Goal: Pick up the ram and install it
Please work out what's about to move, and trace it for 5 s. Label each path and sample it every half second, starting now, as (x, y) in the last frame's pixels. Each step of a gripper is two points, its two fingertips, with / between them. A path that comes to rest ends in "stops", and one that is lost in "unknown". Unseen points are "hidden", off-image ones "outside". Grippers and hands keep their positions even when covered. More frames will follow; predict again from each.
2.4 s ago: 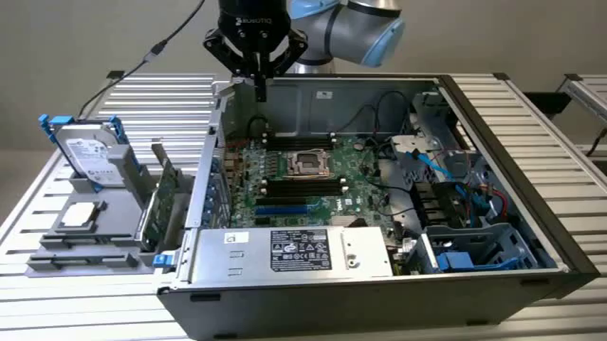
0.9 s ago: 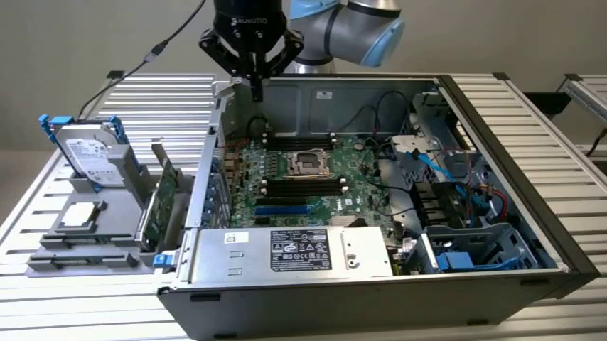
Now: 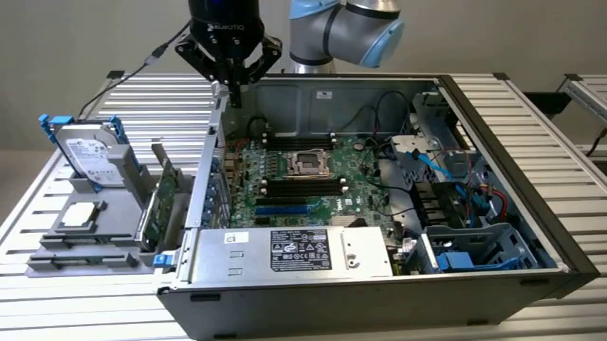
gripper: (237, 104)/(237, 104) (225, 108)/(225, 108) (209, 113)/(209, 113) (192, 116)/(192, 116) (177, 120)/(177, 120) (162, 125)/(161, 125) (149, 130)/(148, 130) (136, 135)/(135, 135) (123, 141)/(123, 141) (111, 147)/(110, 147) (99, 154)/(98, 153)

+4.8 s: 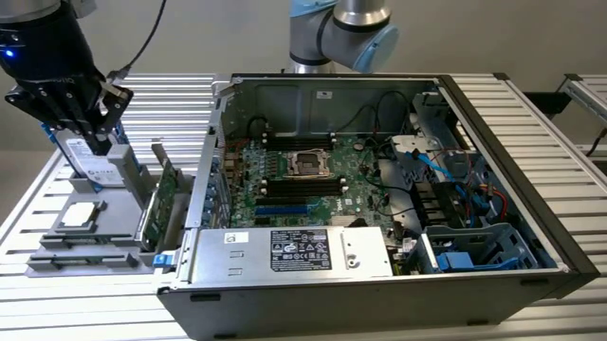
gripper: (103, 151)/(103, 151) (92, 157)/(91, 157) (83, 164)/(82, 164) (74, 170)/(74, 170) (66, 177)/(66, 177) stops

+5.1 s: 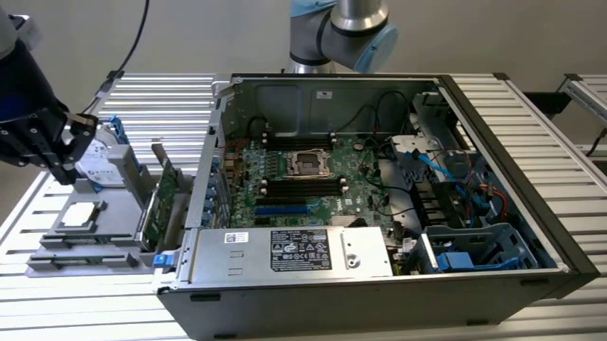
gripper: (68, 181)/(68, 181) (69, 183)/(69, 183) (70, 186)/(69, 186) (71, 189)/(70, 189) (71, 191)/(71, 192) (72, 193)/(71, 193) (72, 195)/(71, 195) (72, 197)/(71, 197) stops

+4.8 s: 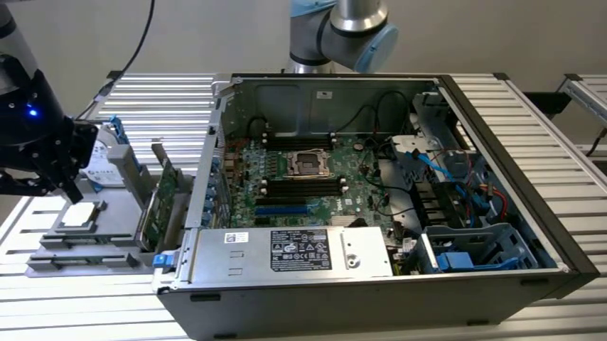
gripper: (72, 200)/(72, 201) (73, 202)/(72, 202) (73, 203)/(73, 204) (73, 205)/(73, 205) (74, 206)/(74, 206) (74, 207)/(74, 207) (76, 203)/(71, 211) (78, 207)/(70, 219) (77, 215)/(70, 227) (77, 224)/(70, 236) (77, 230)/(70, 243)

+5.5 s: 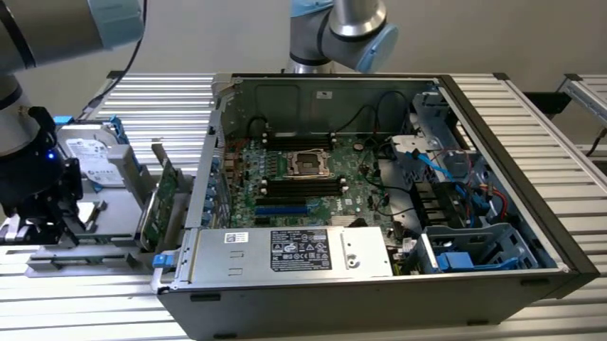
gripper: (76, 234)/(70, 247) (74, 238)/(68, 250) (73, 241)/(68, 254) (76, 245)/(71, 257) (79, 248)/(75, 260) (80, 251)/(77, 264) (82, 255)/(79, 267) (85, 258)/(82, 270) (86, 259)/(83, 271) stops

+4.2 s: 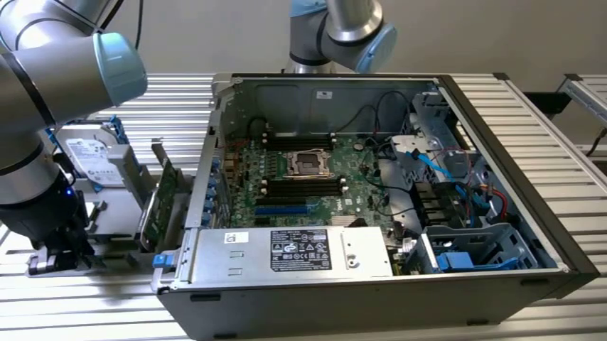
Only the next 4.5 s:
green RAM stick: (82, 260) (82, 260) (82, 260) (82, 260) (82, 260) (81, 257) (78, 252) (72, 245) (66, 238) (60, 232)
gripper: (86, 259)/(83, 271) (85, 263)/(84, 266) (85, 263)/(84, 266) (85, 263)/(84, 266) (85, 263)/(84, 266) (84, 261)/(83, 264) (80, 257)/(79, 260) (74, 250)/(72, 253) (66, 242)/(65, 245) (60, 235)/(59, 238)

